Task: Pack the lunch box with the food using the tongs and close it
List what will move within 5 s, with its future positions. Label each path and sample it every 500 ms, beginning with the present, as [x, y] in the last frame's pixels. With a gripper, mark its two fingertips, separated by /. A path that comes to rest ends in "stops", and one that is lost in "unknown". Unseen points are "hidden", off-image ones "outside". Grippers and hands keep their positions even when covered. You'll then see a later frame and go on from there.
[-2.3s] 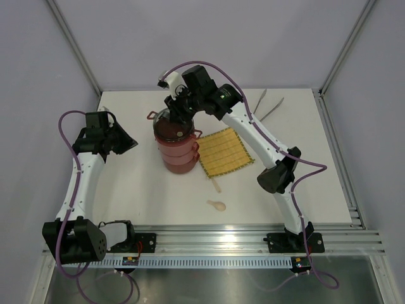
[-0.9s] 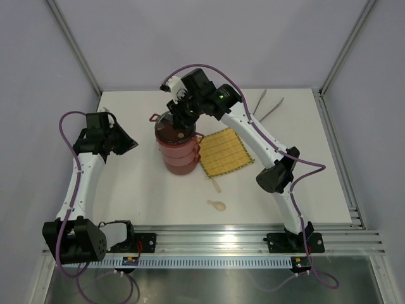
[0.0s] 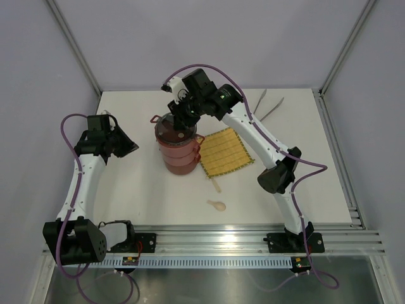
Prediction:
robot's left gripper: [136, 147]/[137, 146] [136, 146]/[137, 146] [136, 147]/[138, 146] [134, 131]/[136, 130] [139, 119]/[140, 118] [139, 119]/[140, 118] [139, 120]/[140, 119] [137, 121]/[138, 120] [158, 110]/[158, 110] [165, 116]/[165, 116] [166, 115]/[166, 115]
robot's right gripper: [176, 129]/[179, 125] [174, 129]/[177, 126] [174, 129]/[177, 126] [172, 128]/[186, 118] [189, 148]/[204, 133] [190, 150]/[200, 135] [192, 144]/[199, 134] [194, 148]/[204, 133] [202, 138]/[202, 138] [198, 140]/[198, 140] [199, 137]/[199, 137]

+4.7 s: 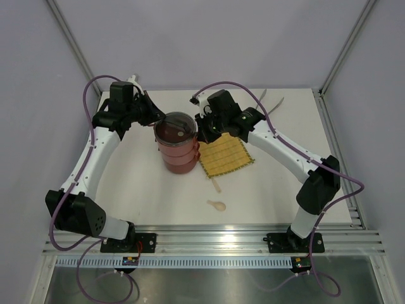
robot's right gripper: [198, 139]/[198, 139] [199, 136]/[199, 136] [195, 133]/[201, 129] [194, 141]/[202, 131] [192, 142]/[199, 130] [200, 139]/[207, 131] [196, 144]/[204, 133] [191, 147]/[198, 135] [191, 147]/[197, 137] [189, 148]/[197, 136] [188, 145]/[196, 132]

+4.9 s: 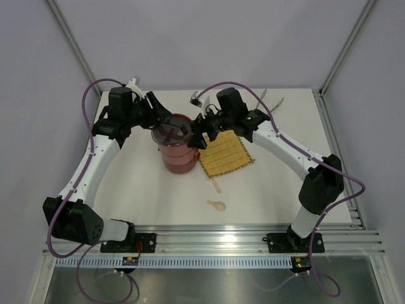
transparent lid with handle and red clips: [172, 130] [173, 132] [173, 134] [173, 137] [179, 153] [190, 186] [203, 215] [209, 228] [208, 226] [210, 203] [219, 156]
robot's left gripper: [162, 118]/[172, 114] [161, 119]/[174, 113] [159, 121]/[175, 115] [155, 119]/[172, 113] [157, 119]/[174, 114] [156, 119]/[173, 114] [145, 133]/[163, 128] [144, 153]/[162, 148] [147, 158]/[164, 153] [149, 158]/[165, 154] [168, 149]/[180, 145]
robot's right gripper: [188, 145]/[196, 132] [189, 145]/[198, 130] [192, 142]/[204, 127] [191, 143]/[203, 130] [181, 144]/[195, 132] [183, 147]/[199, 137] [196, 184]/[211, 175] [202, 211]/[216, 201] [211, 217]/[215, 215] [222, 194]/[223, 193] [234, 153]/[236, 152]

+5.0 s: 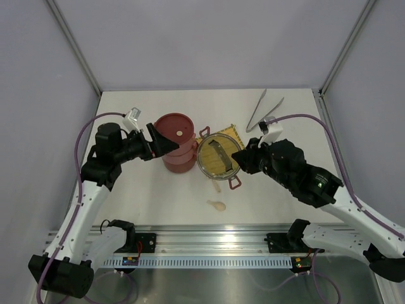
transparent lid with handle and red clips: [220, 156] [214, 149] [203, 139] [190, 127] [167, 109] [157, 99] [171, 107] [165, 103] [164, 111] [165, 119] [168, 122]
robot's left gripper: [166, 149]/[179, 145] [183, 148]/[191, 147] [190, 145]/[193, 145] [188, 143]/[190, 143] [154, 112]/[158, 112] [140, 101]/[144, 103] [162, 112]/[165, 115] [161, 110]/[164, 113] [162, 113]/[165, 115] [161, 124]/[164, 127] [165, 128]/[167, 131]
robot's right gripper: [235, 154]/[237, 153] [226, 146]/[229, 146] [216, 143]/[218, 143] [213, 140]/[217, 140] [220, 132]/[236, 131] [223, 137]/[241, 137] [218, 142]/[236, 143] [219, 144]/[236, 145] [221, 147]/[237, 148] [223, 148]/[239, 149] [220, 148]/[236, 149]

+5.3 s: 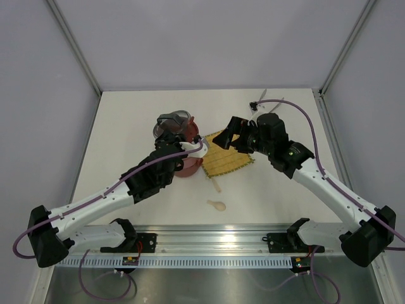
transparent lid with handle and red clips: [171, 124] [173, 115] [171, 110] [169, 111] [169, 114] [169, 114] [169, 115] [169, 114] [169, 110] [173, 111] [177, 125]
robot's left gripper: [169, 131]/[171, 134] [169, 121]/[171, 124] [166, 116]/[168, 119] [163, 118]/[165, 121] [165, 121]/[167, 124] [165, 122]/[167, 125] [165, 123]/[167, 125] [166, 122]/[167, 125] [159, 114]/[169, 129] [133, 115]/[160, 127] [102, 111]/[136, 111]
robot's right gripper: [215, 140]/[231, 142] [216, 112]/[225, 115] [198, 101]/[206, 108] [187, 102]/[193, 108] [183, 101]/[185, 107] [182, 104]/[183, 109] [182, 106]/[183, 112] [183, 113]/[183, 113] [183, 109]/[183, 111] [187, 109]/[187, 110] [192, 127]/[192, 128]

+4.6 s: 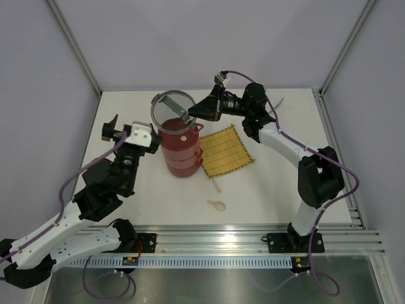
transparent lid with handle and red clips: [174, 111] [178, 130] [179, 130] [180, 129] [181, 128] [182, 128] [182, 128] [182, 128] [182, 128] [179, 130] [178, 131]
robot's left gripper: [119, 115]/[151, 123] [110, 111]/[144, 112] [119, 113]/[151, 115] [138, 106]/[169, 110] [147, 109]/[175, 110] [156, 114]/[182, 115] [140, 116]/[165, 113] [113, 126]/[136, 115] [116, 129]/[137, 118] [117, 133]/[138, 122] [117, 133]/[137, 122]
robot's right gripper: [189, 111]/[189, 113] [193, 129]/[193, 131] [193, 131]/[194, 132] [193, 128]/[194, 131] [193, 124]/[199, 130] [195, 126]/[205, 133] [198, 125]/[210, 128] [181, 125]/[197, 118] [180, 130]/[191, 123] [179, 130]/[183, 126] [178, 132]/[182, 128]

